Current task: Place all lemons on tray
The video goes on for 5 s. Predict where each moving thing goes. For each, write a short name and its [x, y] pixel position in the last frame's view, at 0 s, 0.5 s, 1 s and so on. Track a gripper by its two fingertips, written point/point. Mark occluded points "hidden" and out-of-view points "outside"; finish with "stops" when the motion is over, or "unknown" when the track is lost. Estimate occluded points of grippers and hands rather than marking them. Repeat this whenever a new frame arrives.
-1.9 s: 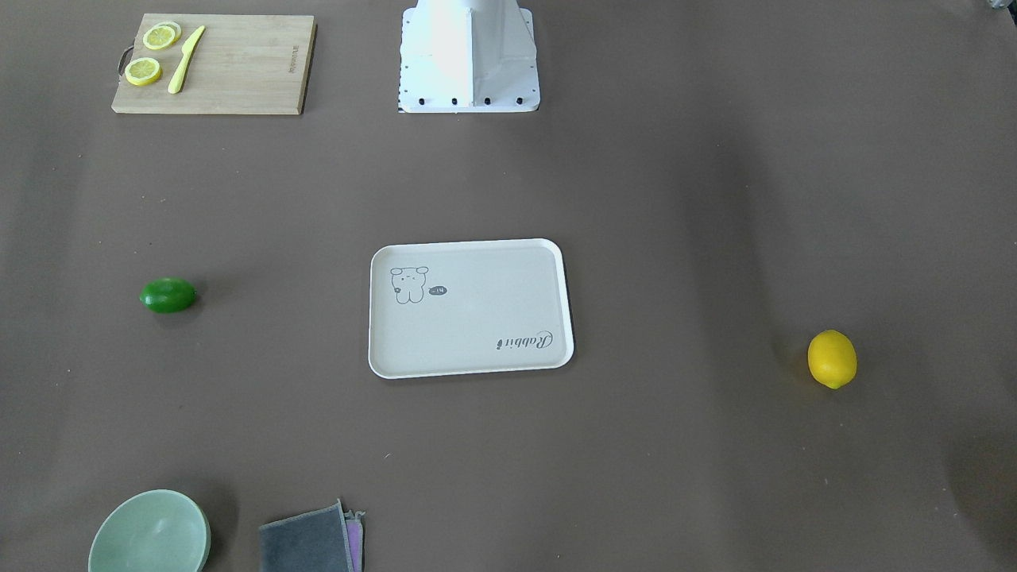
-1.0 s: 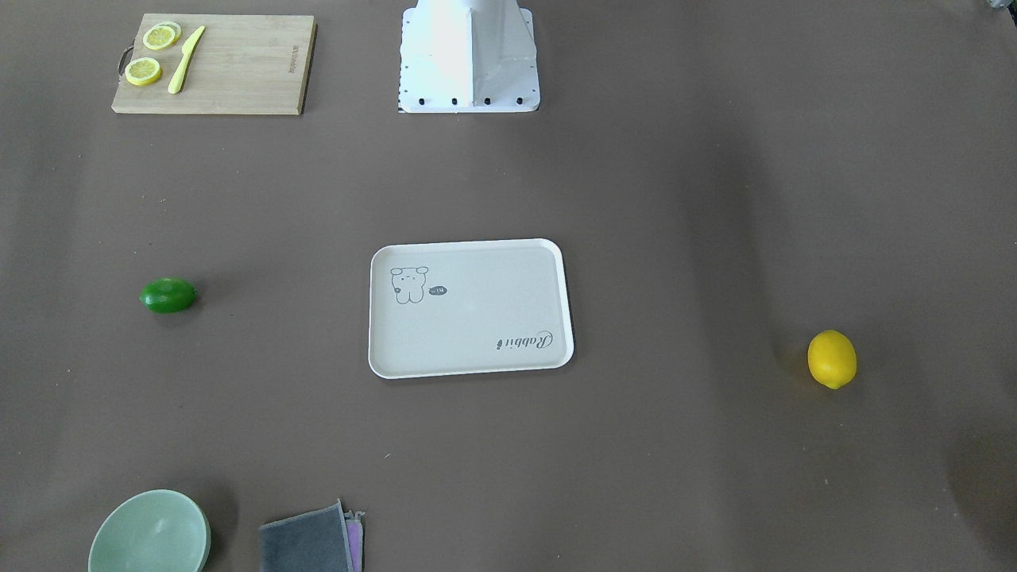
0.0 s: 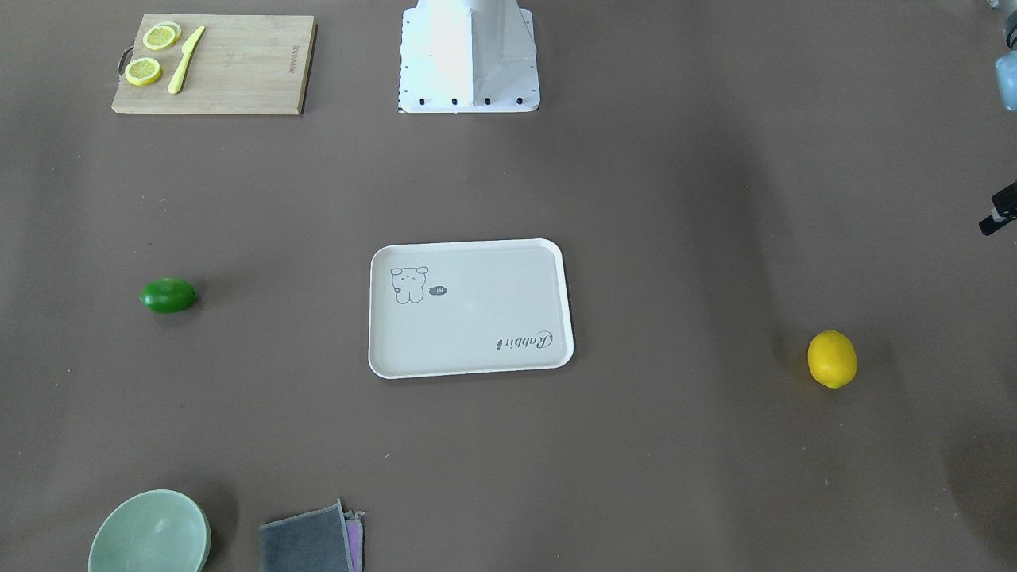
yellow lemon: [831, 359] [831, 359] [831, 359] [831, 359] [827, 359] [816, 359] [805, 359] [735, 348] [635, 331] [535, 315] [474, 308]
robot's left gripper: outside/[984, 232] [967, 287]/[912, 268] [897, 331]/[843, 310] [870, 351]/[815, 331] [865, 359]/[811, 340] [855, 361]/[803, 344] [831, 358]/[792, 347] [738, 330]/[701, 326] [608, 299]/[570, 301] [551, 283]/[506, 287] [588, 293]/[535, 297]
robot's right gripper: outside outside [35, 245]/outside [38, 247]/outside [38, 247]/outside [38, 247]/outside [39, 246]/outside [41, 244]/outside [52, 245]/outside [109, 254]/[43, 259] [156, 256]/[92, 258]

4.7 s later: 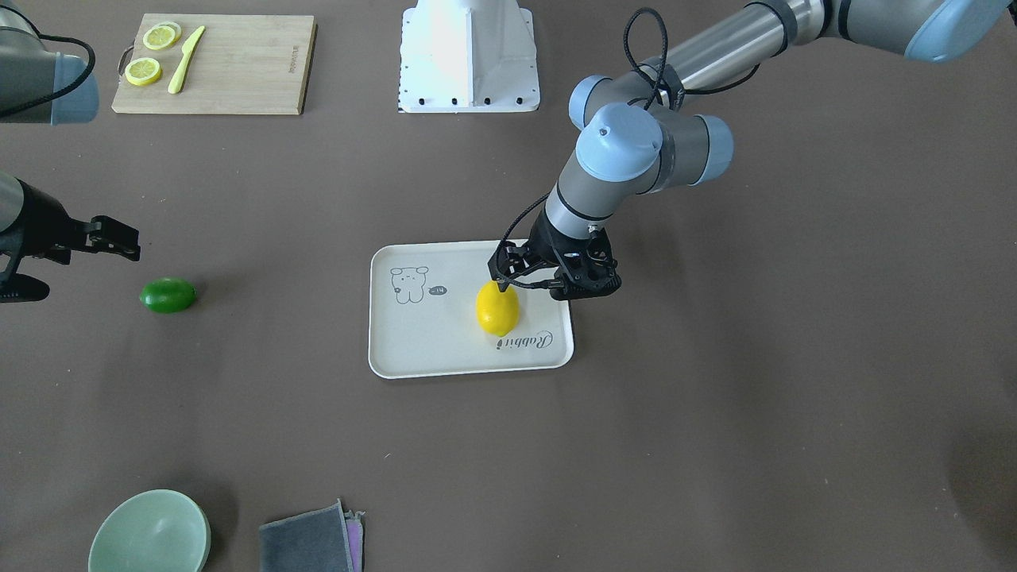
yellow lemon: [497, 308] [460, 308] [422, 308] [399, 311] [389, 316] stops
green lime: [167, 296] [167, 296] [167, 296] [167, 296] [167, 296] [167, 296] [167, 296] [222, 300] [300, 282] [373, 265] [437, 251]
robot's left gripper: [555, 281]/[502, 285] [636, 311]/[582, 314] [748, 354]/[691, 352] [759, 361]/[702, 357] stops
robot's right gripper: [133, 255]/[67, 259] [159, 261]/[96, 259] [150, 282]/[97, 254] [147, 306]/[114, 262] [157, 326]/[133, 280] [167, 323]/[146, 275] [182, 316]/[161, 274] [232, 315]/[215, 285] [323, 293]/[298, 268] [426, 244]/[393, 232] [459, 251]/[424, 243]

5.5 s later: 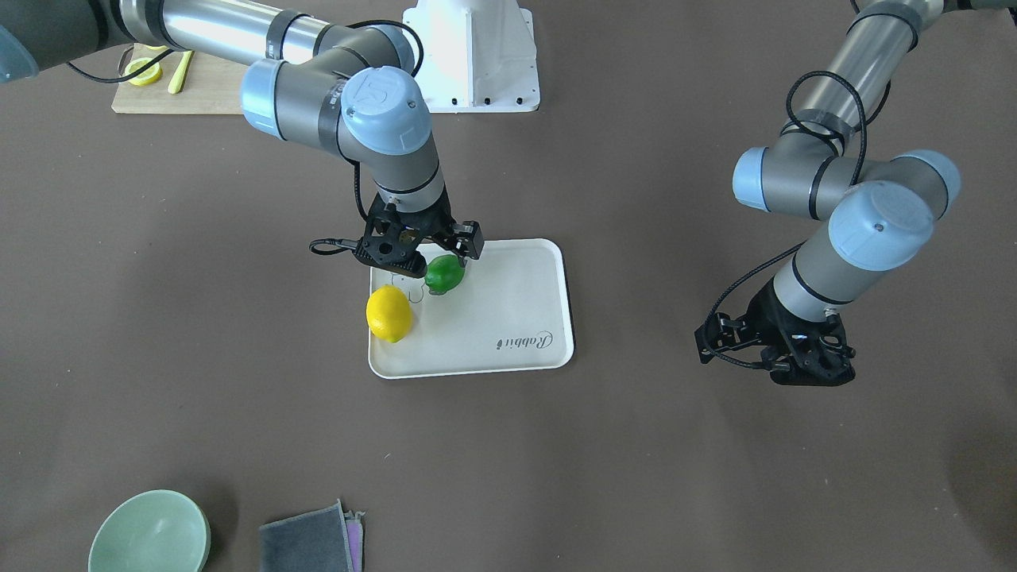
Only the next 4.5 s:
robot's left gripper: [760, 360]/[703, 357] [778, 360]/[721, 357] [896, 351]/[838, 341] outside/[968, 285] outside/[1009, 239] outside/[1013, 201] outside/[1014, 200] outside/[1015, 208] outside outside
robot's right gripper: [461, 262]/[411, 249] [430, 283]/[375, 266] [333, 302]/[274, 289] [158, 296]/[92, 294] [14, 240]/outside outside outside stops

